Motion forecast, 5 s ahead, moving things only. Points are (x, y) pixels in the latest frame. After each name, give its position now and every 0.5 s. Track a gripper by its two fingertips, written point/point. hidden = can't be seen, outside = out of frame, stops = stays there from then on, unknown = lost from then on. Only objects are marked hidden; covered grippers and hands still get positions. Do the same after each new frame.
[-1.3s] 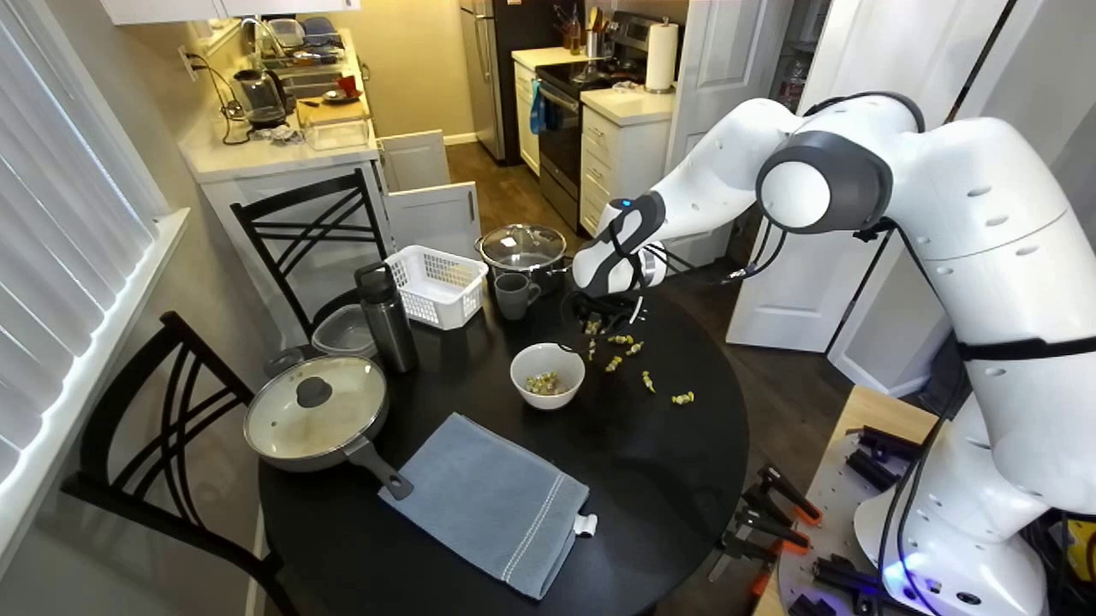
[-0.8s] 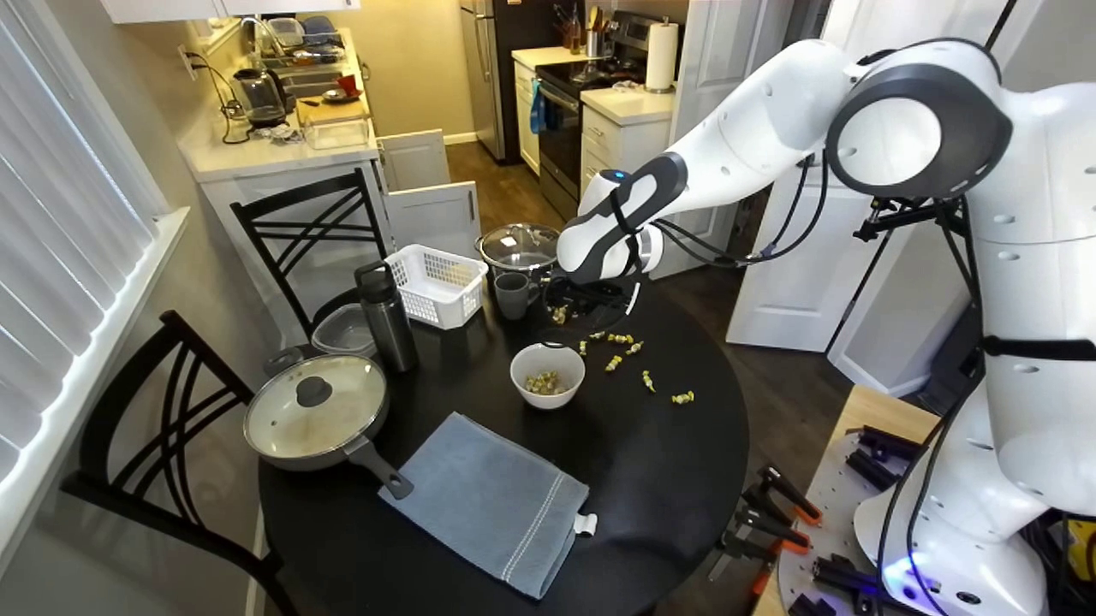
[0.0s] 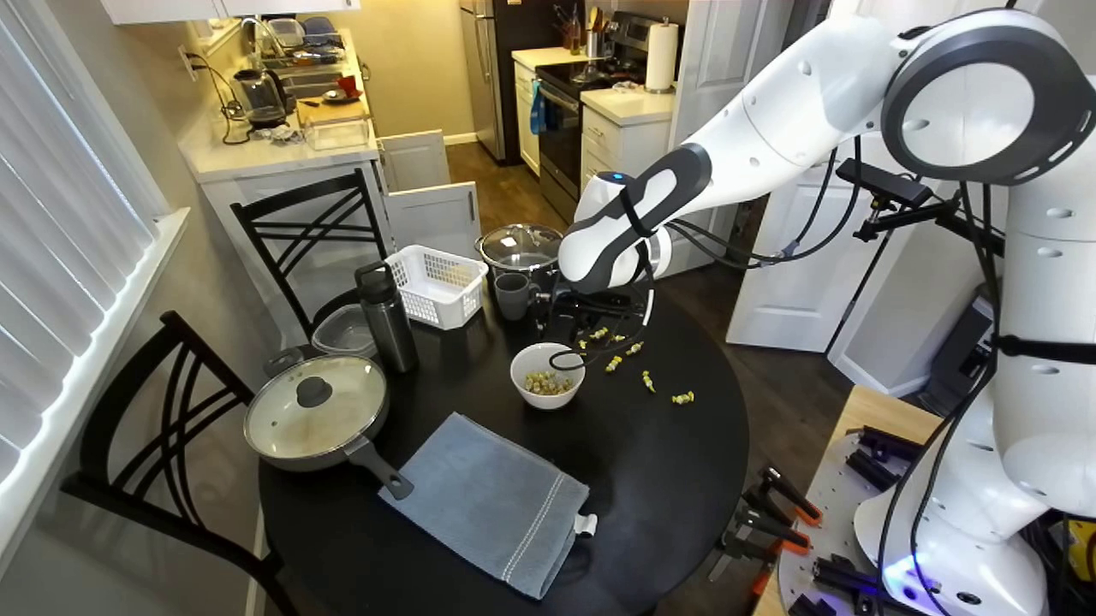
gold-wrapped candy: (634, 347) (634, 347) (634, 347) (634, 347) (634, 347) (634, 347) (633, 347) (632, 347) (617, 326) (592, 315) (564, 345)
gripper: (569, 340)/(543, 336) (603, 320)/(563, 314) (643, 323)/(604, 316) (669, 343)/(632, 337) (669, 353)/(633, 346) (660, 351)/(627, 343) (647, 348)/(630, 344) (638, 347)/(633, 345) (623, 330)/(617, 328) (592, 322)/(586, 321) (569, 329)/(558, 327)

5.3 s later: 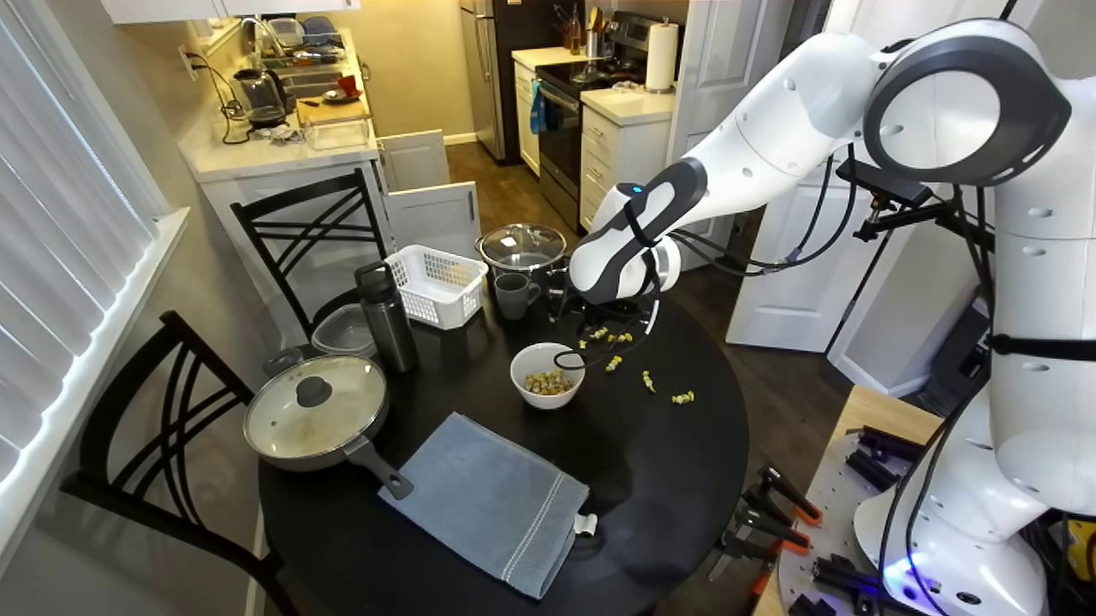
gold-wrapped candy: (613, 363) (613, 363) (613, 363) (613, 363) (613, 363) (612, 364) (608, 364) (597, 350) (580, 322) (568, 354) (559, 376)
gripper: (578, 334)/(554, 328) (617, 330)/(579, 323) (639, 351)/(601, 345) (647, 368)/(610, 363) (640, 367)/(604, 361) (626, 366)/(602, 362) (613, 361)/(607, 359) (602, 343)/(601, 343) (584, 309)/(583, 309) (561, 324)/(559, 323) (574, 331)/(552, 328)

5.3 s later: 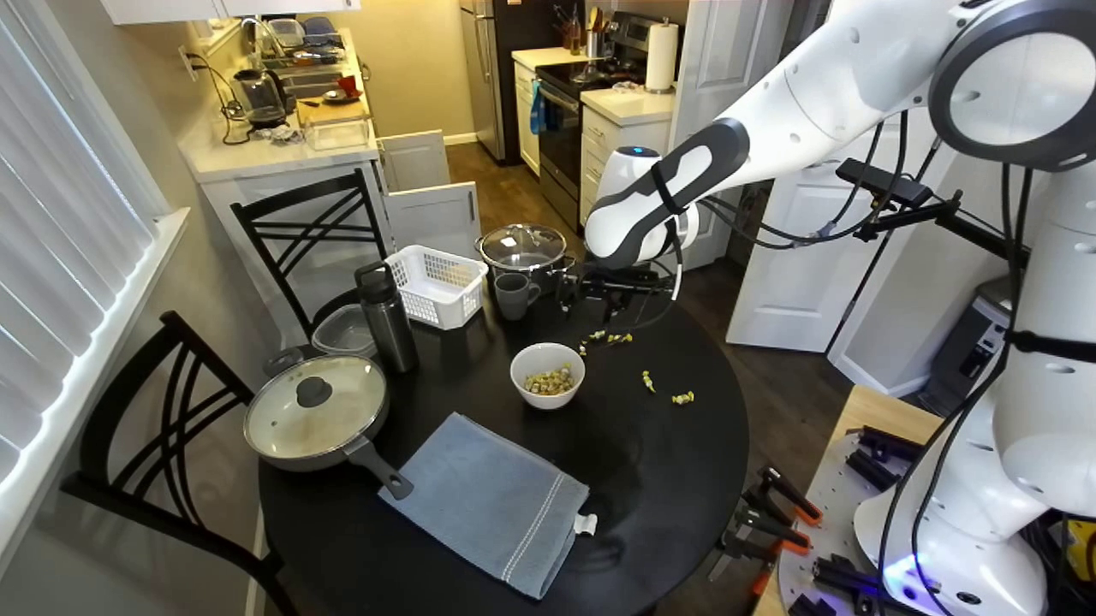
gold-wrapped candy: (647, 380) (647, 380) (647, 380) (647, 380) (647, 380) (639, 381) (613, 354) (574, 348) (554, 379) stops
gripper: (604, 323)/(569, 319) (646, 344)/(605, 342) (671, 362)/(631, 362) (672, 380)/(634, 381) (661, 381)/(632, 382) (645, 383)/(635, 383) (618, 350)/(612, 350) (575, 337)/(568, 337) (581, 336)/(559, 334) (621, 328)/(582, 325) (658, 366)/(617, 365)

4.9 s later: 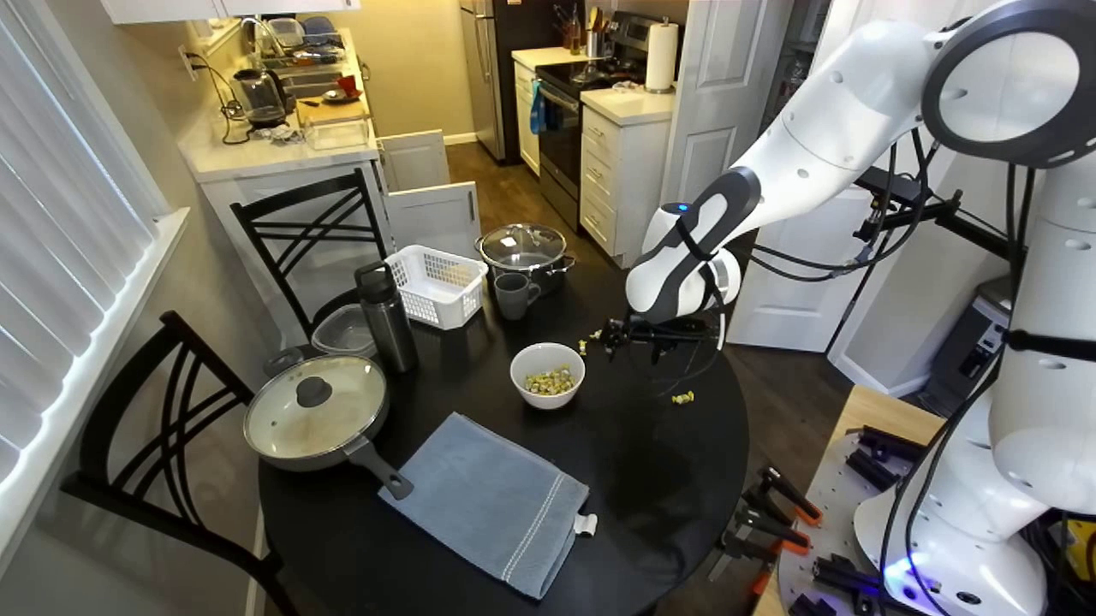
gold-wrapped candy: (683, 399) (683, 399) (683, 399) (682, 399) (679, 401) (675, 401) (658, 392) (613, 347) (563, 352) (546, 375) (545, 375)
gripper: (652, 361)/(612, 359) (687, 384)/(647, 383) (698, 392)/(658, 390) (703, 403)/(665, 401) (691, 401)/(671, 399) (675, 400)/(671, 399) (657, 387)/(653, 386) (612, 341)/(608, 340) (564, 324)/(560, 323) (562, 327)/(546, 321) (597, 318)/(565, 306)

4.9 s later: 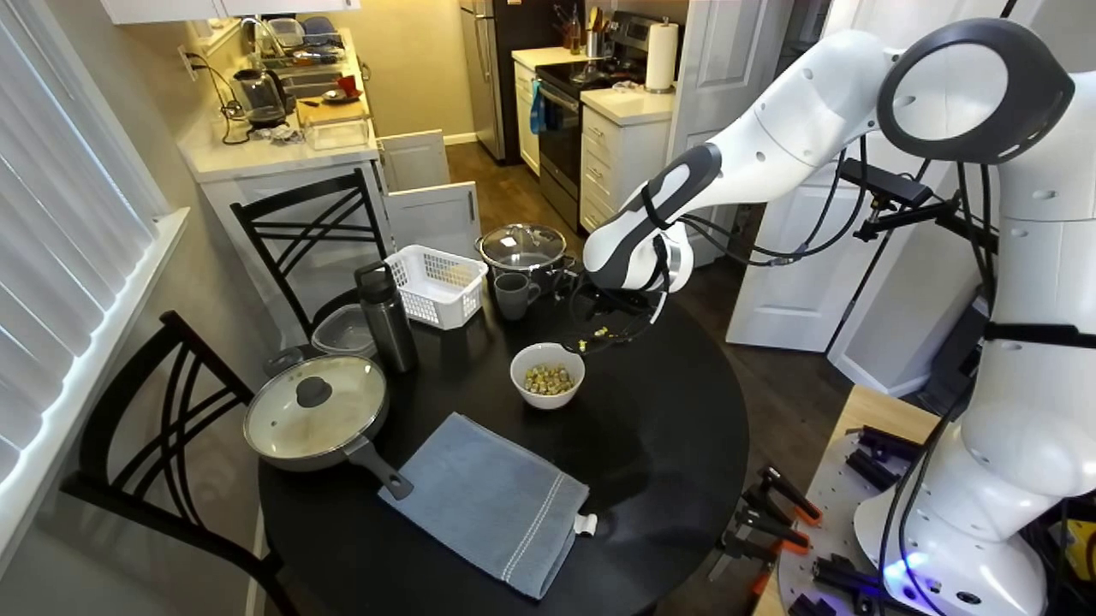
gold-wrapped candy: (582, 347) (582, 347) (582, 347) (583, 347) (585, 346) (586, 346) (587, 346) (587, 345) (588, 343) (588, 335) (579, 313)
gripper: (586, 317)/(558, 306) (618, 332)/(582, 323) (616, 340)/(580, 335) (614, 345)/(580, 341) (600, 346)/(583, 344) (590, 344)/(590, 344) (595, 344)/(584, 343) (604, 344)/(576, 341) (601, 350)/(586, 348) (593, 344)/(587, 343) (583, 317)/(577, 316)

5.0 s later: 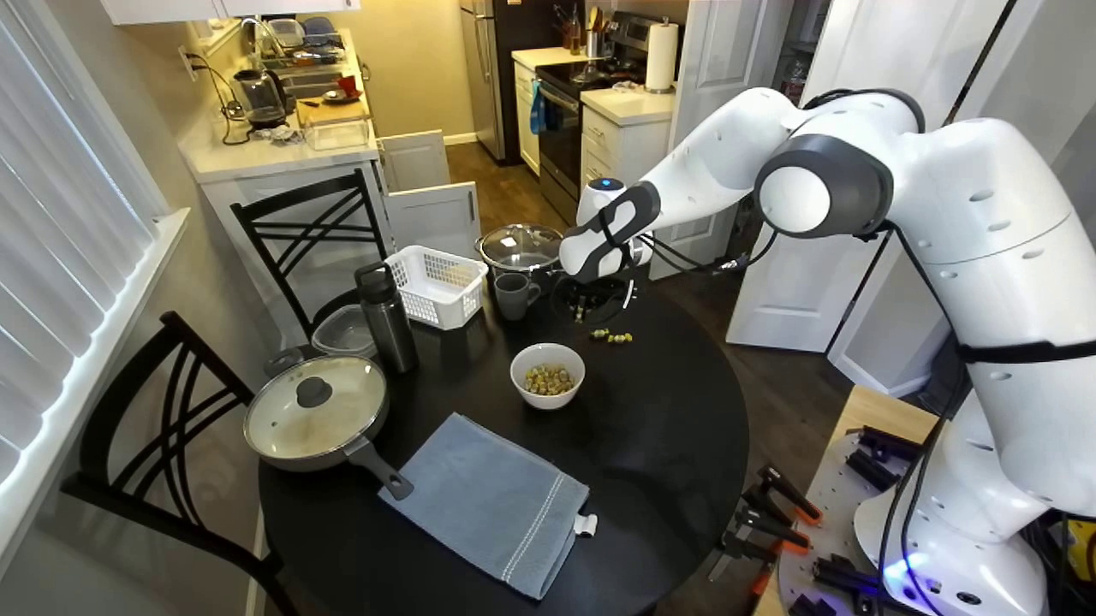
gold-wrapped candy: (579, 313) (569, 335) (560, 356) (551, 376) stops
gripper: (583, 317)/(577, 316) (566, 321)/(560, 320) (558, 352)/(551, 351) (583, 338)/(558, 339) (618, 313)/(580, 315) (649, 328)/(612, 328) (658, 336)/(622, 330) (657, 345)/(624, 335) (653, 343)/(623, 331) (646, 345)/(617, 333) (635, 344)/(608, 332)

